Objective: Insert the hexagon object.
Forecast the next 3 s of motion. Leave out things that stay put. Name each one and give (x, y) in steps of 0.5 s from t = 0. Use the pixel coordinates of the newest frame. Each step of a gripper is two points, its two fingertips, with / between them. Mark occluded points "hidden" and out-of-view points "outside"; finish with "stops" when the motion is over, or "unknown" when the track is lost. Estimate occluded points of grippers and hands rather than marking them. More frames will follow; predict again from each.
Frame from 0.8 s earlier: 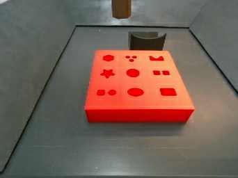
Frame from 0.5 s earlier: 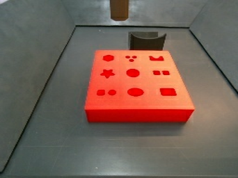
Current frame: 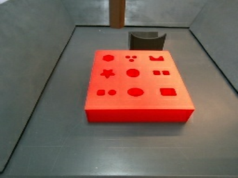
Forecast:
brown hexagonal peg: (117, 7) (118, 13) (115, 22) (111, 30) (109, 37) (107, 41) (106, 45)
robot gripper: outside (110, 2)/(126, 5) (107, 13)/(122, 16) (104, 23)/(118, 27) (102, 31)/(115, 35) (101, 35)/(114, 39) (99, 38)/(112, 42)

